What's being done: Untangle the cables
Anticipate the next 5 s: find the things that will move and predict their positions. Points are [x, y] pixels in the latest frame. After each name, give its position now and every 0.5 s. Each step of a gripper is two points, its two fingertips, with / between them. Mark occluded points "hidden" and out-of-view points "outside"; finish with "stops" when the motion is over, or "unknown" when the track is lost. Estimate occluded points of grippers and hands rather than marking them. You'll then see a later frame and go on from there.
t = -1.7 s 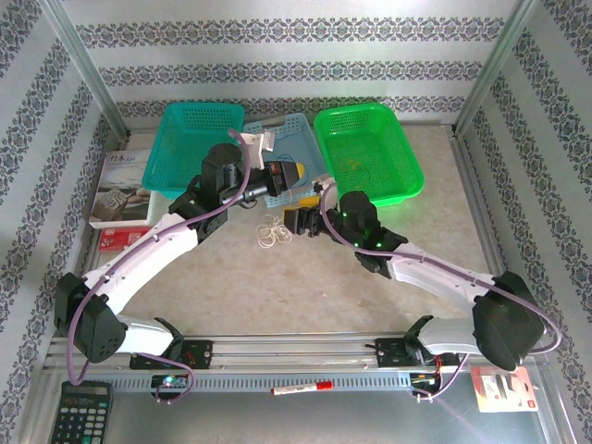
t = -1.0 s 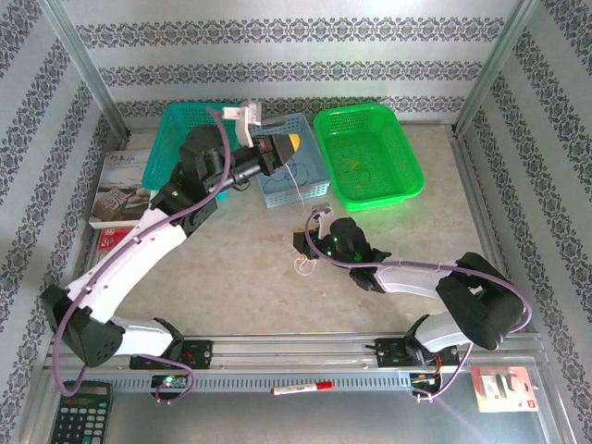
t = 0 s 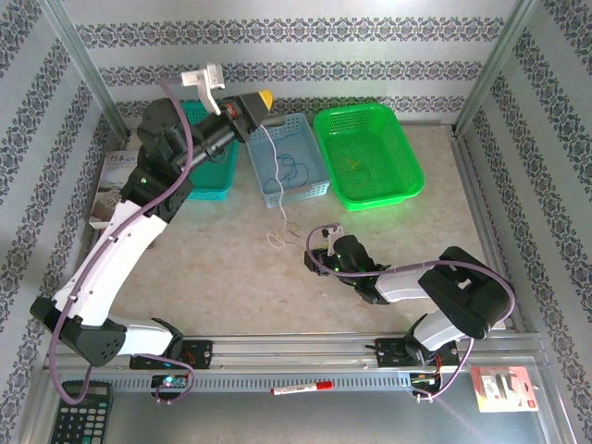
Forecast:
long white cable: [278, 194] [270, 197] [273, 190] [276, 176] [268, 131] [278, 164] [238, 125] [222, 128] [215, 148] [212, 155] [212, 155]
thin yellow cable: [288, 231] [267, 233] [258, 234] [260, 235] [264, 235] stops
thin white cable: [281, 239] [267, 242] [266, 242] [271, 240] [280, 243] [284, 246] stops
thin yellow cable: [290, 238] [271, 240] [270, 242] [278, 241] [293, 245] [299, 250] stops
robot's left gripper: [269, 94]/[270, 94] [275, 95]/[275, 95] [278, 95]/[278, 95] [274, 77]/[274, 77] [255, 34]/[255, 34] [261, 35]/[261, 35] [225, 41]/[225, 41] [179, 51]/[179, 51] [183, 91]/[198, 87] [186, 105]/[214, 96] [209, 183]/[233, 172]
robot's right gripper: [306, 253]/[315, 251] [301, 245]/[316, 241] [276, 218]/[291, 210] [259, 215]/[276, 209] [295, 233]/[307, 232] [306, 233]/[322, 232] [321, 226]/[338, 225] [329, 235]/[346, 234] [330, 237]/[347, 236] [323, 233]/[339, 232] [299, 233]/[315, 232]

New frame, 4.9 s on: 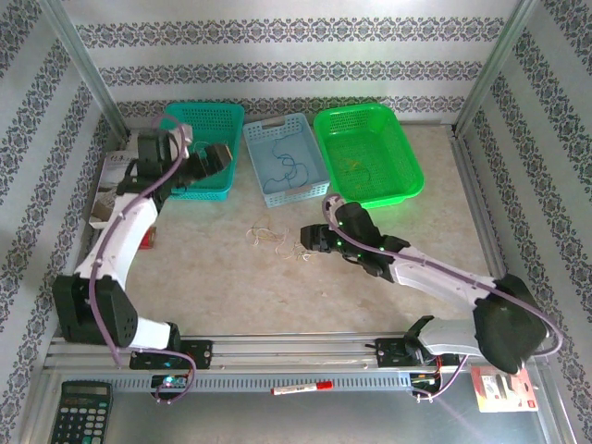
thin yellow cable: [265, 235] [265, 235] [265, 235] [265, 235] hidden hidden hidden hidden hidden hidden [277, 254]
thin white cable: [285, 246] [285, 246] [285, 246] [285, 246] [285, 246] [285, 246] [285, 246] [285, 247] [286, 251] [286, 255] [287, 258]
robot's left gripper: [204, 166]/[228, 155] [224, 213]/[253, 208] [232, 227]/[262, 226] [239, 239]/[269, 242] [249, 237]/[279, 239] [204, 210]/[234, 203] [192, 210]/[221, 199] [195, 210]/[222, 197] [205, 208]/[230, 196] [208, 216]/[233, 204] [204, 219]/[228, 206]
robot's right gripper: [303, 232]/[319, 231] [289, 238]/[305, 235] [309, 239]/[326, 237] [311, 237]/[327, 234] [307, 234]/[324, 232] [265, 233]/[280, 229] [248, 233]/[260, 229] [259, 242]/[262, 240] [278, 251]/[285, 248] [267, 241]/[276, 237] [261, 251]/[270, 246]

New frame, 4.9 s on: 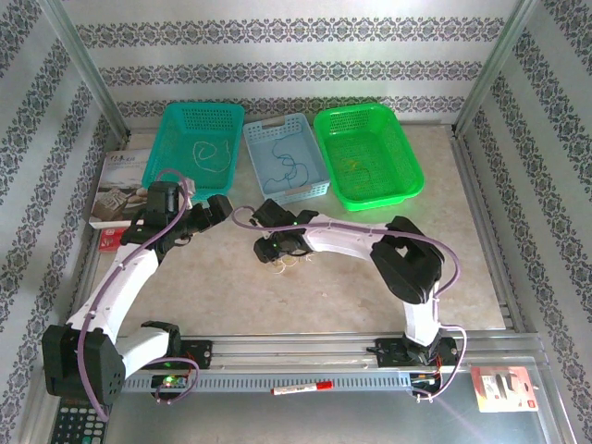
thin yellow cable: [277, 254] [276, 254] [276, 254] [279, 240] [283, 227] [285, 219] [285, 212] [284, 210] [283, 208] [284, 208] [290, 203]
robot's left gripper: [204, 220]/[229, 206] [203, 218]/[228, 204] [203, 218]/[227, 203] [210, 215]/[232, 201] [236, 216]/[252, 203] [261, 218]/[274, 209] [269, 221]/[280, 213] [274, 217]/[283, 207] [282, 209]/[287, 200] [291, 209]/[294, 204] [298, 211]/[298, 211]
robot's right gripper: [262, 253]/[272, 248] [260, 255]/[269, 250] [265, 253]/[265, 253] [260, 217]/[260, 217] [281, 206]/[281, 207] [279, 202]/[279, 202] [283, 191]/[283, 191] [283, 188]/[283, 189] [282, 187]/[282, 187] stops

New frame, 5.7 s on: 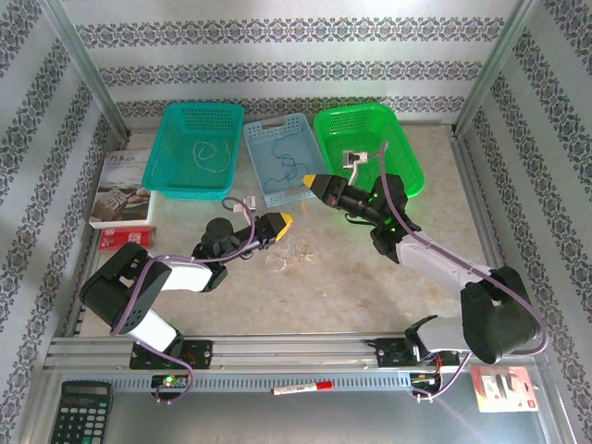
thin yellow cable: [304, 200] [308, 209] [308, 217] [303, 223] [299, 222] [295, 225] [296, 223] [294, 211] [294, 200] [305, 193] [305, 193]
robot's left gripper: [290, 222]/[291, 218] [273, 211]/[279, 206] [279, 202]/[285, 195] [288, 204]/[293, 197] [294, 209]/[299, 199] [291, 202]/[295, 192] [290, 195]/[292, 191] [292, 190]/[292, 190] [300, 183]/[300, 183] [309, 180]/[309, 180] [309, 179]/[309, 179]
robot's right gripper: [305, 179]/[305, 179] [311, 187]/[311, 187] [308, 200]/[308, 200] [300, 205]/[300, 205] [295, 202]/[295, 202] [292, 207]/[292, 207] [294, 207]/[294, 207] [296, 212]/[298, 211] [321, 206]/[329, 207] [312, 219]/[321, 219] [308, 219]/[318, 219]

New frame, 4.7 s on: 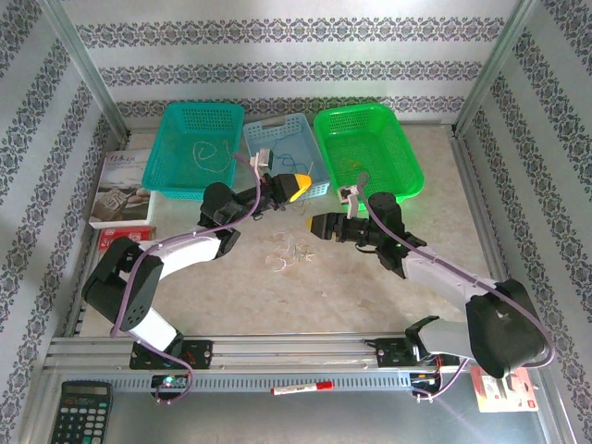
thin yellow cable: [305, 193] [305, 193] [305, 193] [306, 191] [322, 187] [337, 183] [355, 172] [362, 174] stops
robot's left gripper: [309, 179]/[309, 179] [309, 179]/[309, 179] [309, 179]/[309, 179] [311, 178]/[311, 178] [313, 179]/[313, 179] [306, 186]/[305, 184] [294, 191]/[296, 187] [282, 196]/[292, 194] [277, 201]/[291, 199] [251, 209]/[274, 205] [235, 222]/[262, 216]
robot's right gripper: [307, 222]/[317, 222] [311, 215]/[321, 215] [304, 208]/[314, 208] [297, 207]/[306, 207] [304, 196]/[304, 196] [339, 176]/[339, 176] [375, 146]/[375, 147] [366, 131]/[378, 140] [364, 126]/[378, 134] [316, 188]/[331, 189] [306, 251]/[320, 249]

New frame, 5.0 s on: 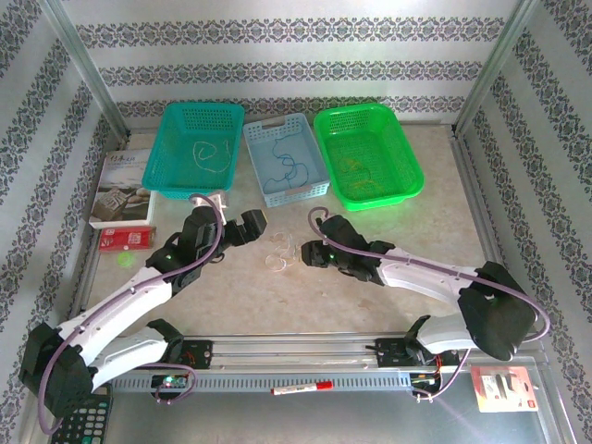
robot's left gripper: [234, 223]/[262, 216] [231, 226]/[260, 220] [232, 225]/[260, 220] [238, 227]/[266, 223] [257, 236]/[276, 234] [270, 257]/[287, 256] [281, 266]/[294, 267] [287, 272]/[297, 273] [291, 271]/[295, 272] [293, 261]/[293, 261] [295, 241]/[295, 241]
robot's right gripper: [306, 251]/[320, 249] [299, 248]/[312, 247] [305, 250]/[305, 250] [295, 238]/[295, 238] [296, 249]/[296, 249] [297, 247]/[297, 247] [297, 248]/[297, 248] [297, 249]/[297, 249] [297, 249]/[297, 249] [301, 248]/[301, 248] [302, 256]/[302, 256]

